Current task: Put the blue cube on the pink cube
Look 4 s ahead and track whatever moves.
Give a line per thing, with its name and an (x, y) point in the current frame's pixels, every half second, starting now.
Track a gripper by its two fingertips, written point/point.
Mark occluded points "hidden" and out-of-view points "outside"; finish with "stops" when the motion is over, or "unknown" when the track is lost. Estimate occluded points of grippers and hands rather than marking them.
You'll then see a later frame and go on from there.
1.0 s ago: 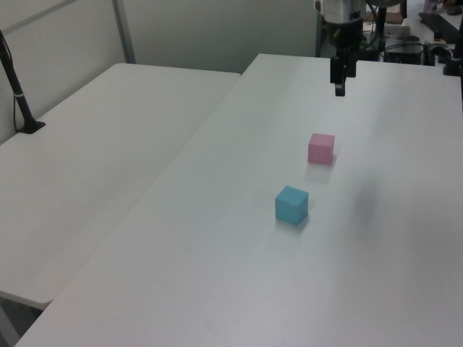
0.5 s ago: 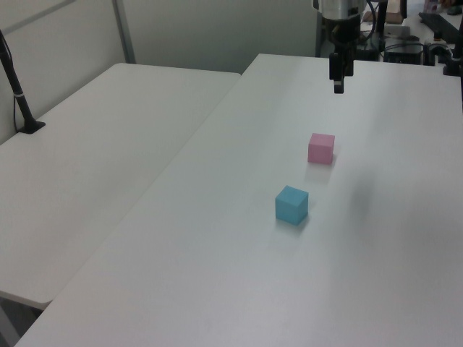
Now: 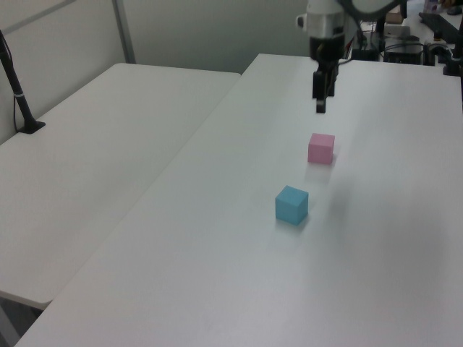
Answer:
blue cube: (292, 205) (292, 205) (292, 205) (287, 183) (324, 110) (323, 124) (320, 129) stops
gripper: (328, 100)/(320, 115) (301, 178)/(292, 199) (297, 189)/(287, 212) (291, 183)/(284, 197) (328, 106)/(323, 117) (328, 121)/(323, 132) (324, 125)/(319, 136) (328, 108)/(320, 125) (342, 63)/(334, 78)

